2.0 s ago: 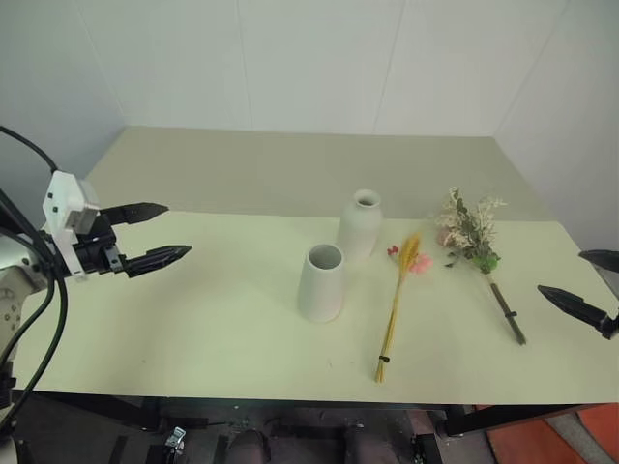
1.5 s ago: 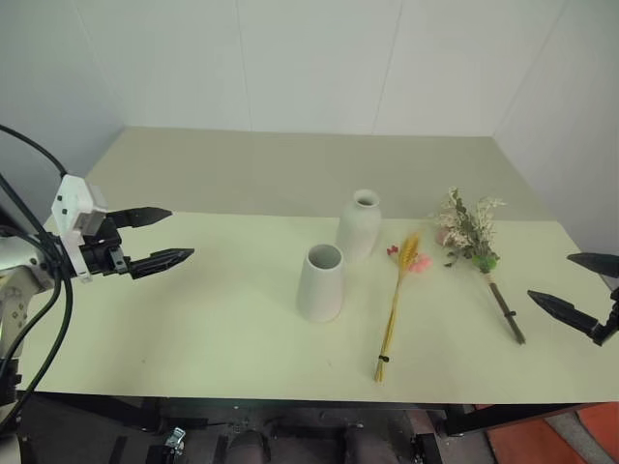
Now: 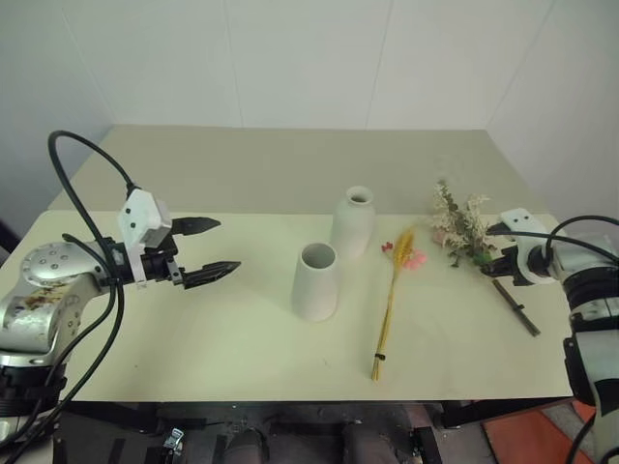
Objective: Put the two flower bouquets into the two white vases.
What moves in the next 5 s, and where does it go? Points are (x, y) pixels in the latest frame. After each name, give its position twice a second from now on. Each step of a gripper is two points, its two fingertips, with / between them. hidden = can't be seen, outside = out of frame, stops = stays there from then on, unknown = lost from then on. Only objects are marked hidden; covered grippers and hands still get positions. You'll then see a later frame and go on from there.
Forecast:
pink rose bouquet: (476, 246) (522, 41) (456, 46) (420, 50) (400, 71) (382, 104) (363, 138) (359, 145) stops
yellow wheat bouquet with pink flowers: (395, 290) (388, 288) (391, 290) (391, 290) (391, 290) (392, 290) (393, 291) (393, 291) (393, 291) (393, 291) (406, 281)
left gripper: (221, 223)/(242, 263) (218, 213)/(238, 251) (218, 218)/(237, 258) (212, 219)/(233, 258) (212, 217)/(233, 256) (216, 218)/(236, 257) (220, 220)/(239, 258) (217, 222)/(235, 260) (206, 229)/(225, 268) (141, 246)/(162, 287) (130, 251)/(155, 293)
right gripper: (486, 231)/(480, 270) (520, 69)/(511, 70) (432, 84)/(425, 83) (399, 86)/(392, 86) (384, 118)/(374, 121) (384, 144)/(363, 159) (384, 169)/(352, 198) (430, 227)/(398, 254) (410, 254)/(382, 293) (394, 254)/(380, 296) (406, 248)/(399, 288)

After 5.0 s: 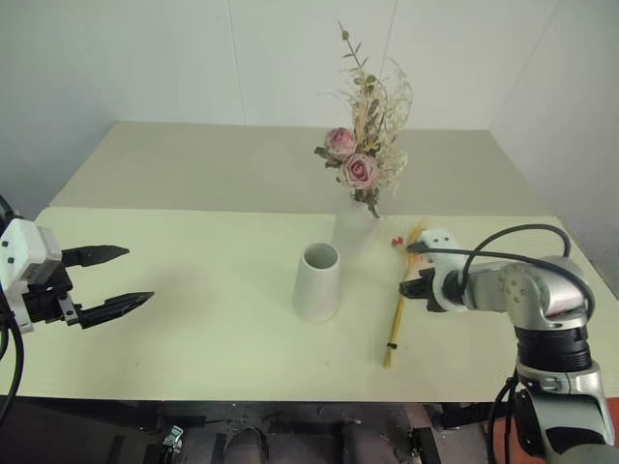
yellow wheat bouquet with pink flowers: (406, 281) (432, 276) (436, 286) (439, 302) (449, 297) (520, 93) (399, 85) (362, 108) (358, 163) (356, 195) (353, 195)
left gripper: (130, 251)/(155, 293) (145, 235)/(167, 276) (147, 237)/(170, 277) (149, 238)/(171, 278) (150, 237)/(172, 276) (143, 222)/(166, 263) (141, 230)/(164, 271) (133, 230)/(158, 272) (135, 235)/(155, 278) stops
right gripper: (406, 248)/(399, 288) (436, 243)/(427, 279) (441, 252)/(428, 289) (441, 267)/(426, 306) (447, 262)/(437, 299) (502, 120)/(494, 118) (393, 94)/(386, 94) (346, 158)/(339, 157) (361, 199)/(342, 224) (416, 257)/(395, 305) (540, 275)/(516, 323)

